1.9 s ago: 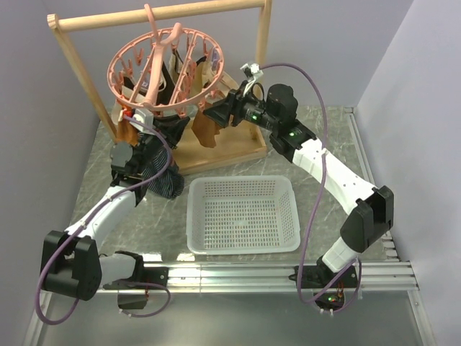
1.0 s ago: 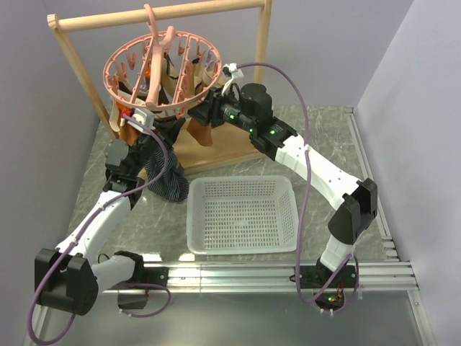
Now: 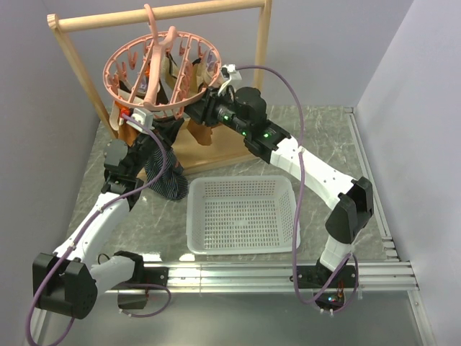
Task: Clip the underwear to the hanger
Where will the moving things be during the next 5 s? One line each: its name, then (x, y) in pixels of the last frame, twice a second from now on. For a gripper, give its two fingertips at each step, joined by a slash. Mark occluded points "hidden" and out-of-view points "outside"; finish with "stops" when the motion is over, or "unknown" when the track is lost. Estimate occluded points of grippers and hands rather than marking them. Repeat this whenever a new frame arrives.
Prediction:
robot's left gripper: (181, 117)/(182, 118) (182, 117)/(183, 118) (182, 117)/(183, 118) (182, 117)/(184, 118) (180, 119)/(188, 125) (182, 120)/(187, 124) (184, 120)/(187, 121) (185, 120)/(187, 121) (185, 120)/(188, 122) (186, 120)/(188, 122) (183, 121)/(191, 127)
robot's right gripper: (183, 109)/(189, 108) (186, 114)/(193, 113) (184, 109)/(190, 107) (181, 109)/(184, 108) (183, 110)/(183, 110) (181, 112)/(181, 112) (180, 112)/(180, 112) (188, 116)/(199, 112) (175, 114)/(185, 110) (175, 114)/(181, 112) (180, 111)/(180, 111)

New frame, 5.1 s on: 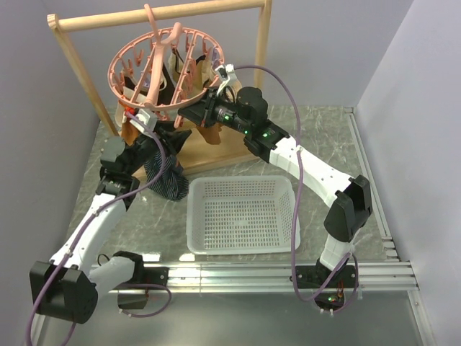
pink round clip hanger: (166, 68) (163, 68) (162, 68) (163, 66) (156, 69) stops
robot's left gripper: (180, 122)/(190, 130) (174, 154)/(179, 171) (195, 179)/(192, 197) (198, 156)/(196, 173) (192, 157)/(190, 175) (188, 149)/(186, 167) (177, 152)/(176, 169) (173, 159)/(172, 168) (164, 176)/(164, 176) (167, 173)/(167, 173) (169, 179)/(169, 179)

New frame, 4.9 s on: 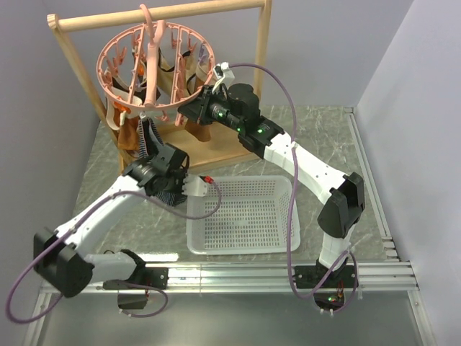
dark striped underwear: (160, 163) (163, 164) (159, 157) (159, 155) (162, 155) (164, 153) (166, 152) (167, 151) stops
robot's left gripper: (168, 179)/(168, 179) (169, 178)/(169, 178) (163, 152)/(163, 152) (156, 143)/(156, 143) (164, 142)/(164, 142) (168, 140)/(168, 140) (168, 135)/(168, 135) (170, 132)/(170, 132) (171, 132)/(171, 132) (173, 130)/(173, 130) (171, 128)/(171, 128)

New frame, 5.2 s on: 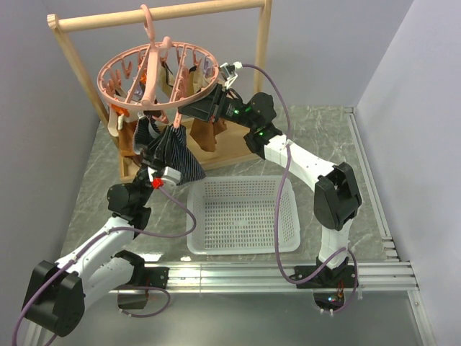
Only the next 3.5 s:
dark striped underwear: (169, 149) (171, 149) (170, 148) (171, 148) (172, 148) (167, 147) (161, 148) (159, 147)
robot's left gripper: (170, 127)/(170, 127) (171, 123)/(171, 123) (171, 122)/(171, 122) (171, 122)/(171, 122) (176, 128)/(177, 129) (177, 138)/(191, 157) (167, 151)/(188, 174) (154, 163)/(177, 179)
robot's right gripper: (178, 110)/(178, 110) (178, 110)/(178, 110) (178, 111)/(178, 111) (177, 115)/(177, 114) (176, 120)/(179, 119) (196, 126)/(203, 123) (218, 146)/(228, 137) (262, 158)/(278, 148)

